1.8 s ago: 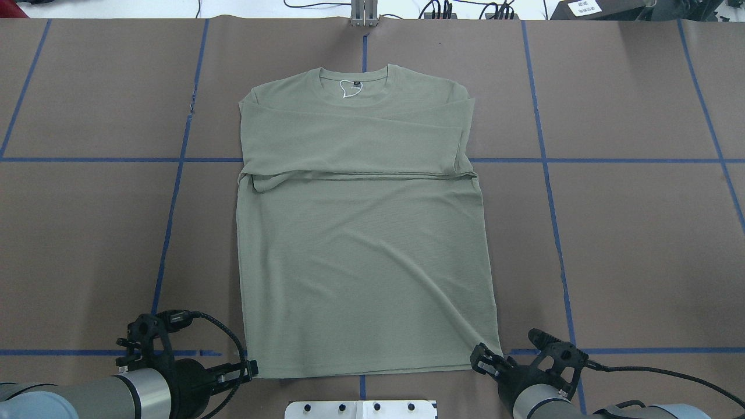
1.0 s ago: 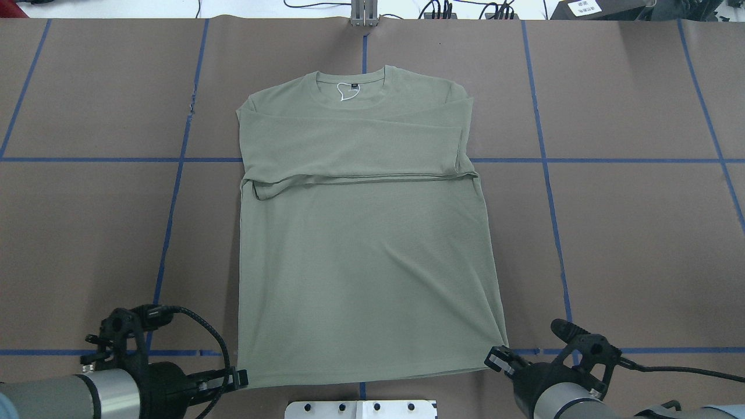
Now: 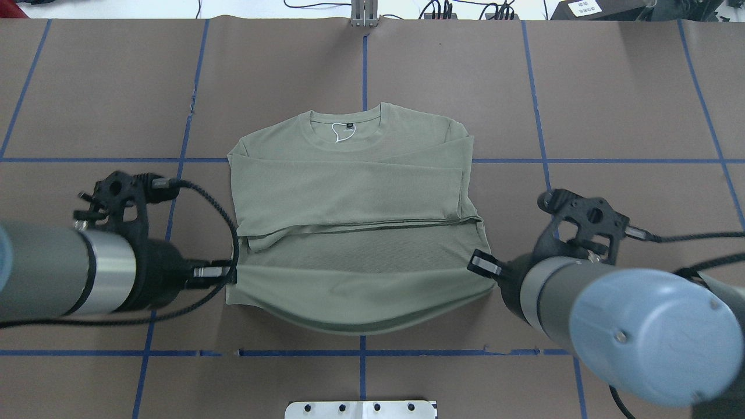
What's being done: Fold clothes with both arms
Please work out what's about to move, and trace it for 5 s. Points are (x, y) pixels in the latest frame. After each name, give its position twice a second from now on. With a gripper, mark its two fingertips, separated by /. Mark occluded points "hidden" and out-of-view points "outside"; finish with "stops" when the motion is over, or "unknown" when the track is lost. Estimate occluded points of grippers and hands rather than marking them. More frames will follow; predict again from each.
olive green shirt: (356, 218) (357, 204) (354, 194) (354, 192) stops
robot's left gripper: (230, 282)/(231, 282) (224, 181)/(225, 181) (217, 127)/(219, 127) (227, 127)/(228, 127) (227, 129)/(228, 129) (229, 128)/(230, 128) (214, 131)/(247, 135) (205, 199)/(245, 204) (223, 243)/(249, 243) (230, 253)/(251, 253) (238, 253)/(239, 253)
robot's right gripper: (497, 276)/(500, 278) (456, 186)/(459, 187) (458, 140)/(461, 141) (446, 129)/(449, 130) (456, 113)/(458, 114) (457, 114)/(461, 116) (444, 113)/(475, 120) (443, 116)/(485, 123) stops

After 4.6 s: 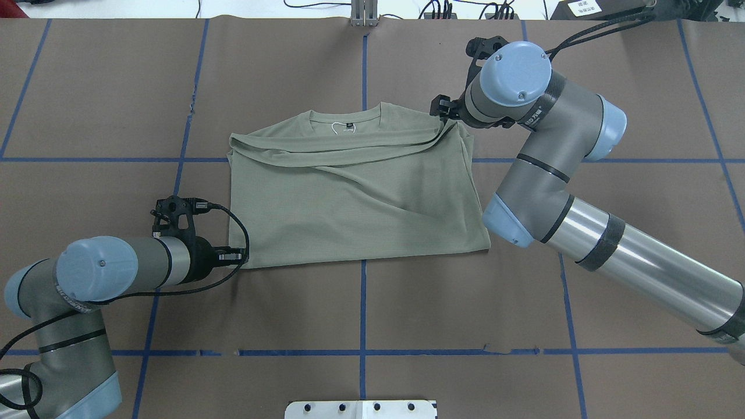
olive green shirt: (354, 189) (355, 188) (328, 168) (298, 146) (269, 125) (257, 123) stops
robot's left gripper: (232, 253)/(250, 253) (235, 251)/(236, 251) (190, 187)/(191, 187) (182, 96)/(184, 97) (162, 37)/(164, 38) (150, 36)/(177, 47) (139, 49)/(178, 60) (144, 54)/(182, 65) (147, 59)/(185, 70) stops
robot's right gripper: (443, 117)/(484, 124) (443, 117)/(484, 124) (441, 116)/(483, 123) (436, 115)/(479, 123) (432, 117)/(475, 125) (402, 121)/(444, 128) (346, 115)/(381, 125) (340, 127)/(368, 138) (344, 143)/(367, 152) (347, 150)/(365, 157) (349, 152)/(362, 157)

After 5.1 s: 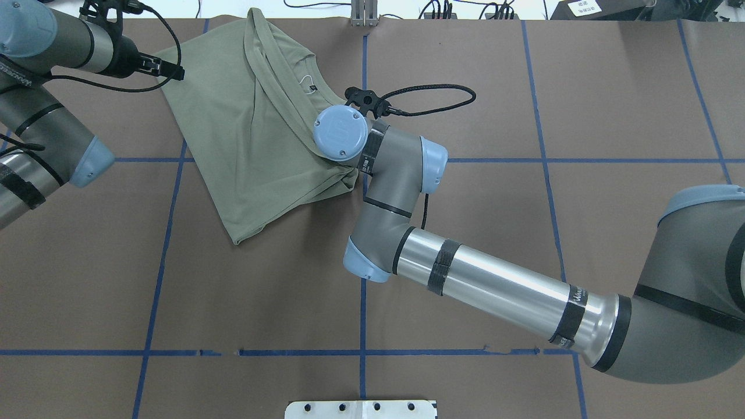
olive green shirt: (257, 123) (261, 127) (286, 154) (322, 194) (346, 221) stops
robot's right gripper: (350, 152)/(360, 156) (354, 153)/(355, 153) (386, 193)/(387, 193) (424, 268)/(425, 269) (421, 297)/(423, 297) (400, 268)/(436, 273) (372, 247)/(417, 246) (382, 264)/(402, 261) (384, 274)/(401, 271) stops

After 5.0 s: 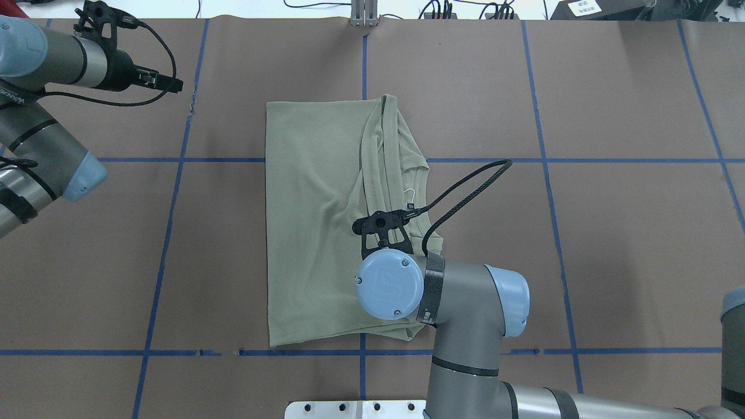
robot's left gripper: (145, 75)/(182, 87) (145, 75)/(182, 87) (146, 75)/(182, 86) (145, 75)/(182, 86) (147, 77)/(183, 89) (149, 78)/(185, 90) (172, 96)/(207, 102) (213, 187)/(249, 185) (251, 281)/(289, 271) (264, 330)/(297, 315) (267, 345)/(299, 330)
robot's right gripper: (389, 275)/(402, 272) (390, 277)/(401, 274) (398, 279)/(398, 279) (410, 269)/(410, 269) (443, 273)/(443, 273) (431, 284)/(446, 284) (401, 263)/(449, 266) (408, 257)/(454, 266) stops

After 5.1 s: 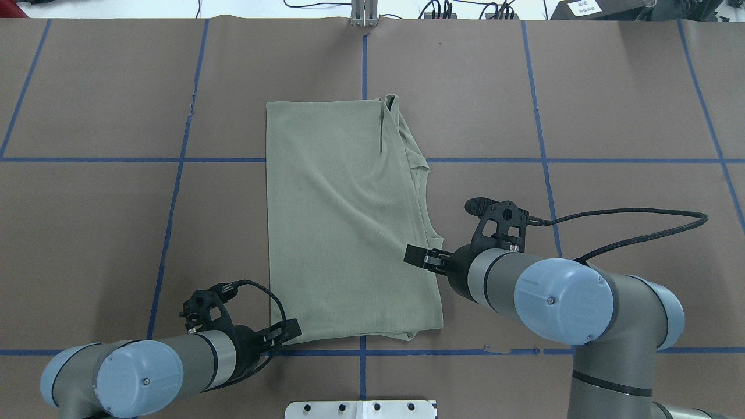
olive green shirt: (349, 222) (349, 222) (349, 222) (349, 222) (349, 222) (349, 222) (349, 222) (349, 222) (349, 222) (351, 223) (363, 247)
robot's left gripper: (268, 345)/(299, 330) (271, 346)/(301, 330) (277, 345)/(304, 331) (294, 337)/(296, 336) (297, 335)/(300, 333) (300, 333)/(302, 332) (300, 333)/(302, 332) (300, 333)/(302, 332) (301, 334)/(304, 333) (305, 334)/(307, 332) (294, 340)/(297, 339)
robot's right gripper: (413, 254)/(458, 265) (413, 254)/(458, 265) (413, 254)/(458, 265) (414, 251)/(458, 264) (407, 265)/(447, 286) (396, 286)/(435, 307) (394, 298)/(433, 318) (396, 294)/(431, 312) (403, 296)/(410, 301) (404, 281)/(408, 284) (429, 294)/(433, 297)

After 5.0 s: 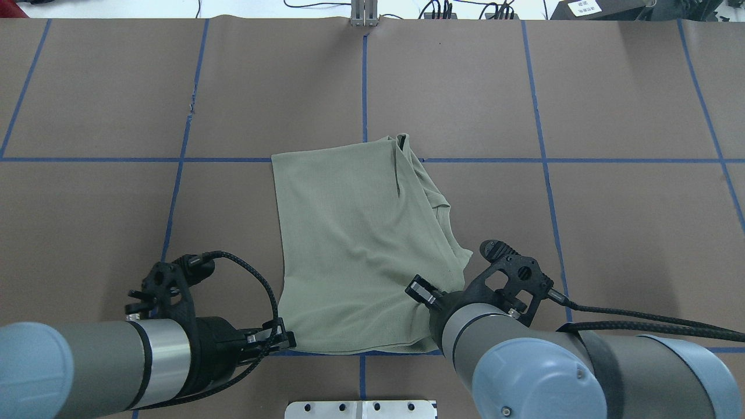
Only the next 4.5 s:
olive green shirt: (364, 249) (363, 243) (363, 223) (361, 217) (361, 215) stops
robot's left gripper: (291, 340)/(294, 338) (295, 307)/(298, 305) (301, 230)/(304, 229) (295, 187)/(298, 187) (291, 174)/(294, 173) (280, 170)/(301, 168) (251, 152)/(294, 152) stops
robot's right gripper: (430, 295)/(435, 298) (414, 275)/(419, 278) (391, 207)/(395, 210) (385, 178)/(388, 181) (392, 169)/(395, 171) (391, 155)/(415, 167) (377, 163)/(416, 181) (357, 208)/(398, 221) (363, 201)/(404, 210) (387, 155)/(425, 166)

